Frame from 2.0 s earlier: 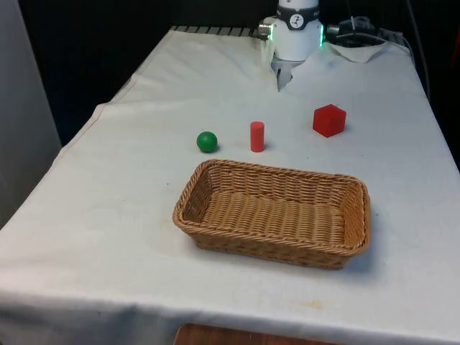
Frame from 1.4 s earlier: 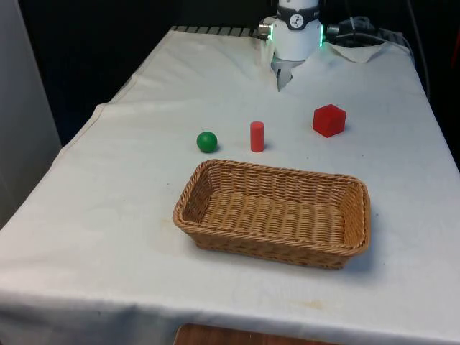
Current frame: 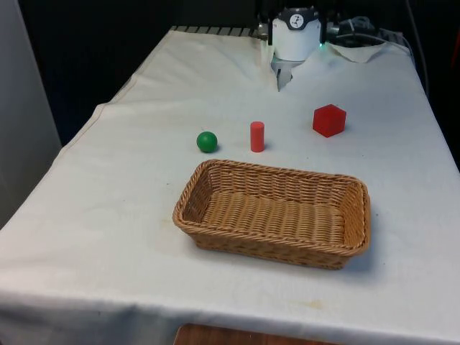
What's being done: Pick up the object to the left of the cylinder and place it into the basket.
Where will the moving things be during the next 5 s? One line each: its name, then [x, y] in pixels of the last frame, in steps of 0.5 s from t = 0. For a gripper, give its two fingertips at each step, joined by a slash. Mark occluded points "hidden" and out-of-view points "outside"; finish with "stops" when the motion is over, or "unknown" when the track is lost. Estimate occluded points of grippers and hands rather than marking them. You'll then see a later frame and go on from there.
black two-finger gripper: [270, 45]/[323, 42] [278, 54]/[328, 51] [285, 60]/[333, 57] [298, 68]/[343, 64] [310, 80]/[353, 75] [314, 95]/[354, 90] [318, 108]/[356, 103] [315, 118]/[351, 113] [317, 122]/[341, 113] [316, 122]/[340, 114] [313, 121]/[338, 114]

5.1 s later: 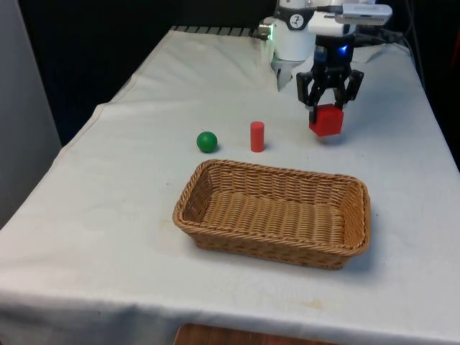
red cube: [326, 120] [330, 107] [331, 96] [329, 91] [326, 95] [316, 106] [300, 124] [287, 151] [276, 174] [269, 190] [270, 199]
black two-finger gripper: [313, 121]/[338, 114] [315, 109]/[342, 101] [316, 99]/[344, 90] [313, 93]/[344, 84] [308, 97]/[341, 88] [298, 108]/[331, 101] [281, 125]/[316, 119] [268, 151]/[303, 146] [257, 174]/[292, 169] [251, 191]/[286, 186] [249, 197]/[288, 193]

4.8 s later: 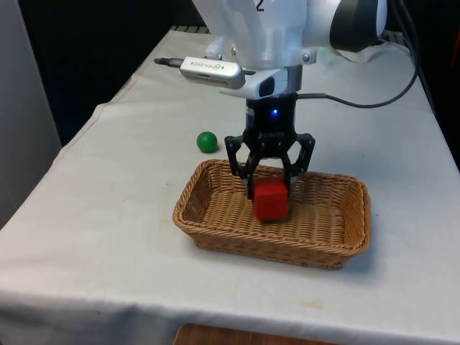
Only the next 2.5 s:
black two-finger gripper: [250, 198]/[287, 193] [246, 196]/[290, 192] [242, 194]/[294, 191] [240, 193]/[296, 190] [240, 189]/[297, 187] [239, 188]/[298, 185]

